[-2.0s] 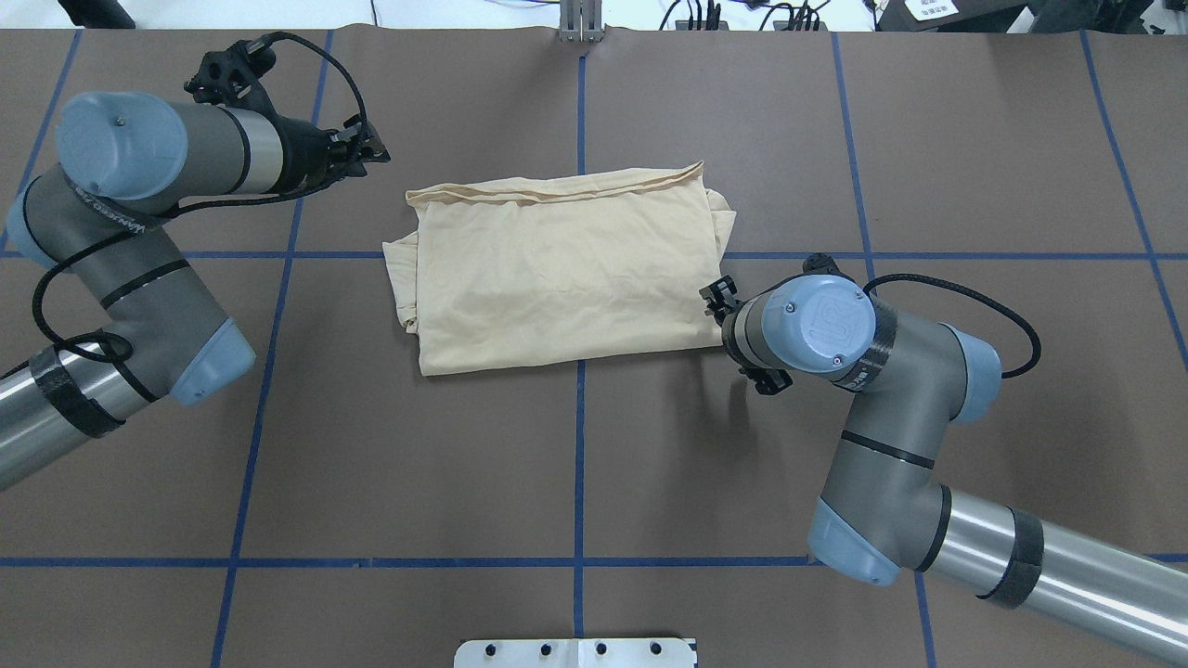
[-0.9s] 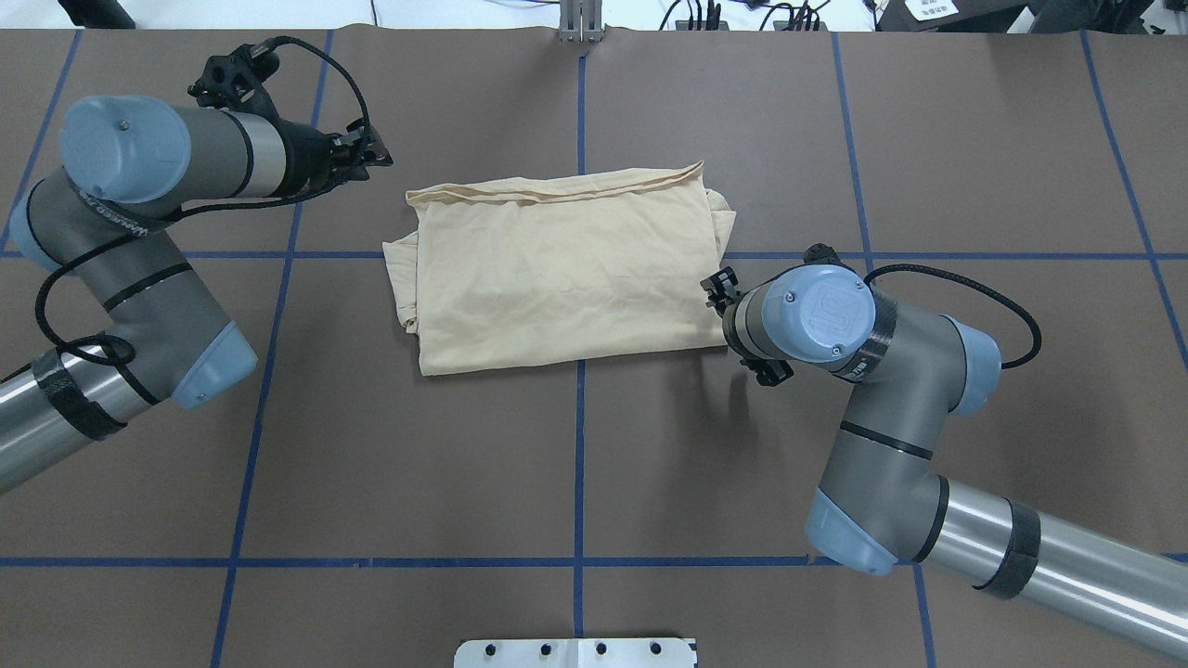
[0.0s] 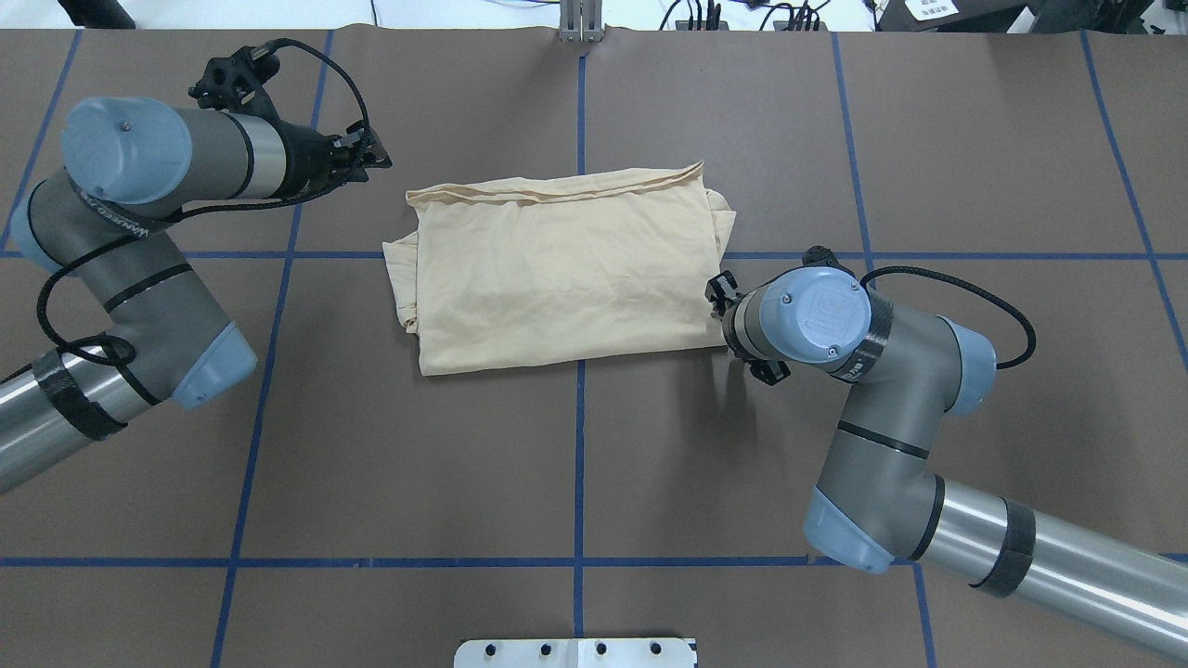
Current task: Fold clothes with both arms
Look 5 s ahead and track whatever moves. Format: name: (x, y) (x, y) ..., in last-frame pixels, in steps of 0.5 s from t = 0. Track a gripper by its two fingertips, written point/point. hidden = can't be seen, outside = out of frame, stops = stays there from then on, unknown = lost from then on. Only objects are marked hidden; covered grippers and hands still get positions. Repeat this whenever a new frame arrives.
cream folded shirt: (561, 267) (563, 269) (571, 279) (631, 360) (663, 434) (663, 434) (663, 434) (663, 434) (663, 434) (663, 434) (639, 421)
robot's left gripper: (366, 173)/(387, 160) (359, 180)/(380, 167) (366, 177)/(387, 163) (390, 193)/(412, 180) (419, 241)/(440, 226) (449, 329)/(473, 315) (455, 402)/(485, 390) (446, 421)/(480, 411) (453, 420)/(486, 410) (463, 415)/(491, 407) (481, 405)/(482, 405)
robot's right gripper: (718, 312)/(743, 353) (728, 328)/(729, 330) (739, 334)/(740, 335) (755, 508)/(756, 509) (742, 623)/(778, 659) (717, 472)/(776, 537) (710, 361)/(761, 418) (718, 338)/(768, 391) stops

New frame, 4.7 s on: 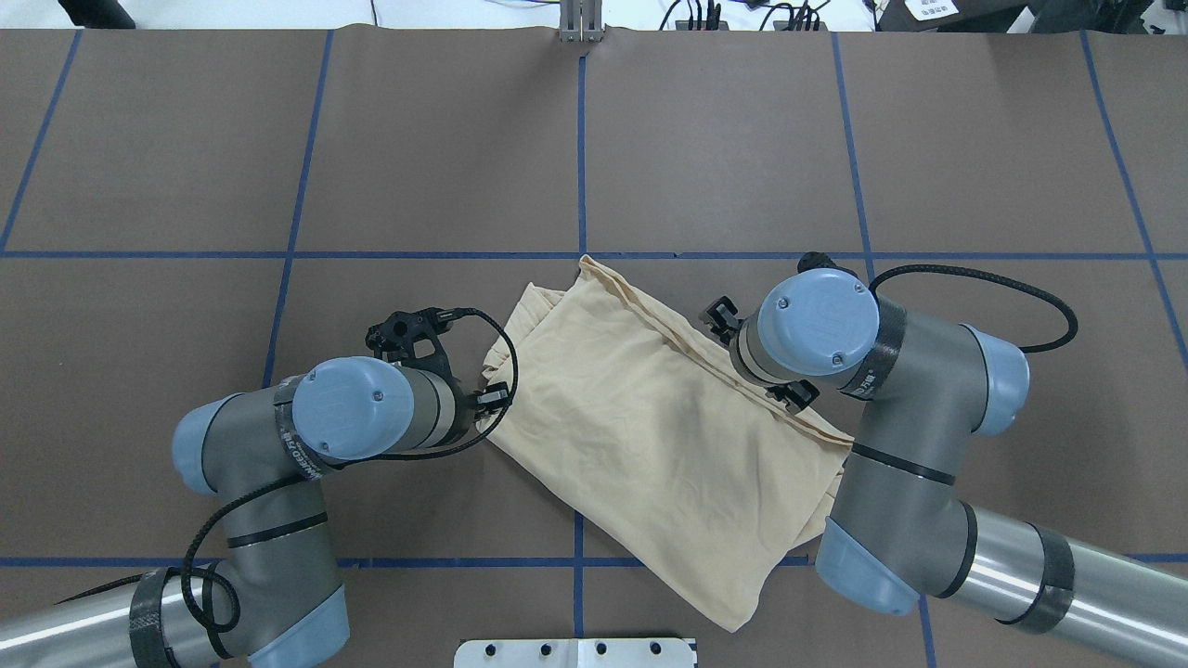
cream folded shirt: (663, 434) (616, 409) (568, 380) (512, 323) stops
robot's left gripper: (473, 412)/(488, 407) (473, 381)/(474, 380) (424, 251)/(425, 251) (411, 149)/(421, 147) (355, 161)/(389, 155) (338, 167)/(372, 161) stops
robot's right gripper: (721, 338)/(771, 389) (723, 340)/(773, 390) (726, 329)/(775, 380) (687, 319)/(736, 374) (629, 360)/(666, 424) (594, 393)/(617, 464) (580, 420)/(600, 491) (574, 431)/(593, 497) stops

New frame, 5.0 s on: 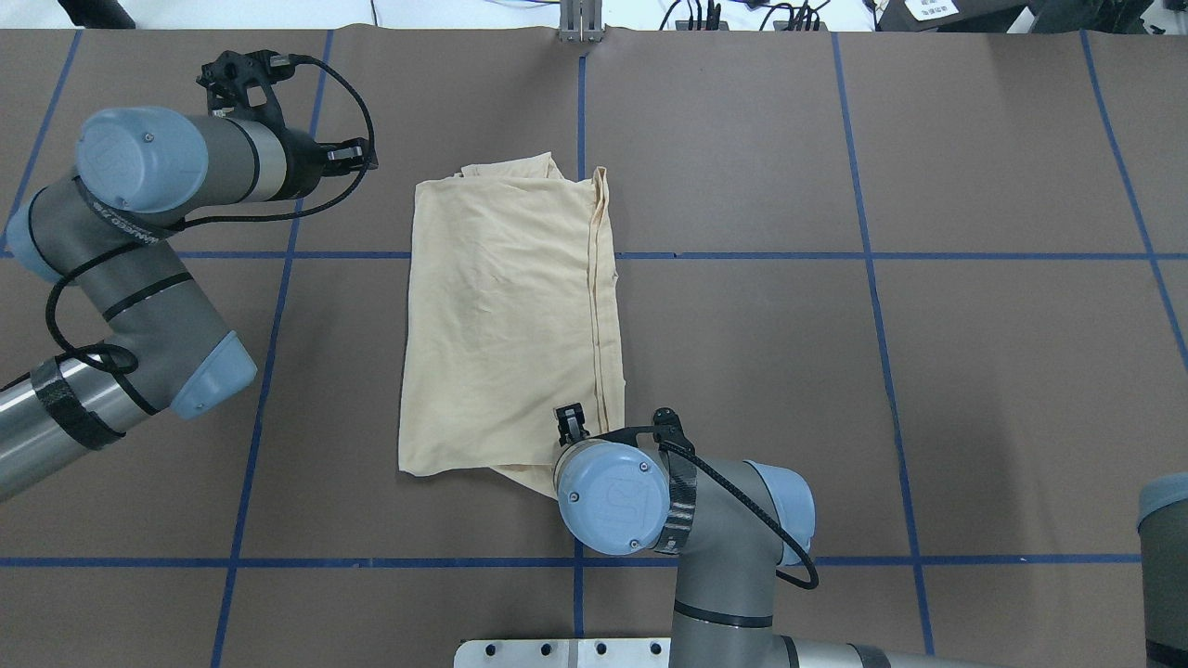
cream folded shirt: (512, 323) (512, 323) (512, 323) (514, 324) (517, 326) (520, 330) (522, 334) (523, 336) (523, 336) (525, 339) (531, 362)
robot's left gripper: (338, 167)/(374, 160) (338, 167)/(374, 160) (338, 167)/(374, 160) (341, 182)/(374, 172) (390, 301)/(418, 277) (435, 468)/(458, 438) (429, 497)/(452, 465) (433, 505)/(453, 477) (438, 499)/(448, 484) (452, 496)/(452, 496) (467, 539)/(468, 539)
robot's right gripper: (569, 433)/(587, 496) (572, 443)/(584, 485) (576, 444)/(581, 459) (580, 447)/(581, 450) (604, 455)/(604, 458) (608, 462)/(609, 464) (607, 463)/(607, 465) (606, 463)/(607, 466) (605, 462)/(606, 465) (605, 462)/(606, 465) (627, 483)/(628, 486)

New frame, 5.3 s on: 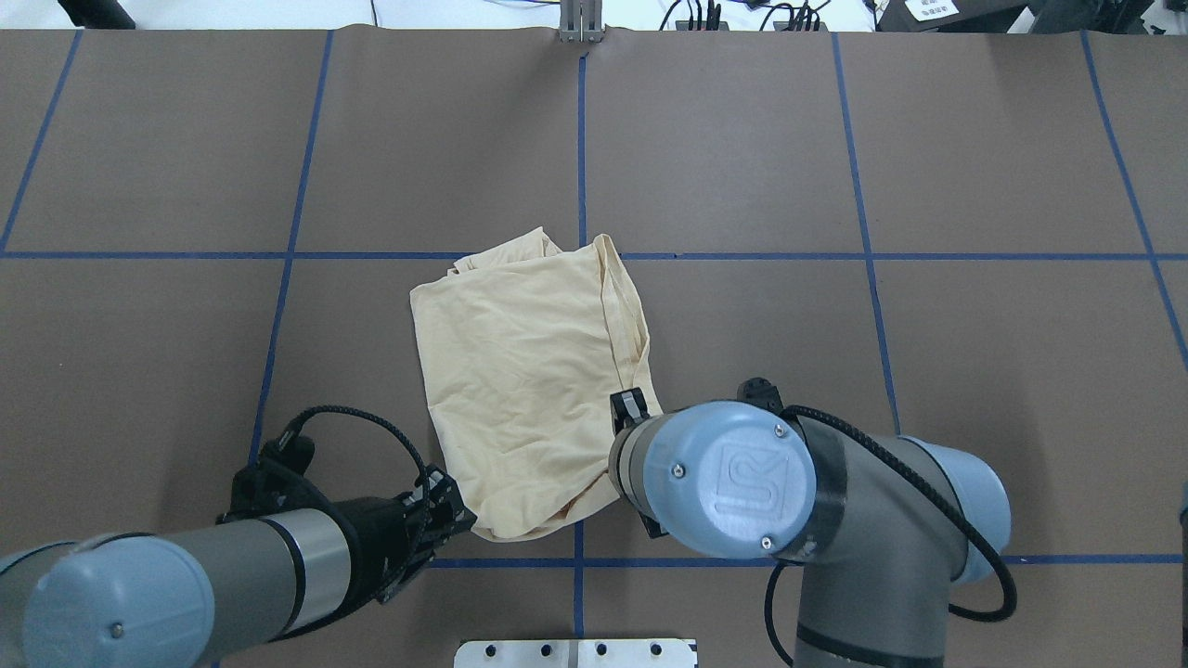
cream folded shirt: (535, 382) (524, 356) (514, 329) (503, 302) stops
robot's left gripper: (469, 518)/(470, 517) (432, 385)/(432, 385) (425, 290)/(425, 290) (373, 200)/(387, 181) (316, 170)/(364, 130) (165, 127)/(228, 125) outside/(16, 102) outside outside outside outside
robot's right gripper: (628, 468)/(629, 471) (595, 326)/(596, 329) (562, 250)/(562, 253) (546, 149)/(565, 186) (591, 89)/(631, 145) (792, 87)/(852, 120) (1050, 81)/(1121, 94) (1157, 133)/outside (1178, 120)/outside (1180, 106)/outside (1183, 107)/outside

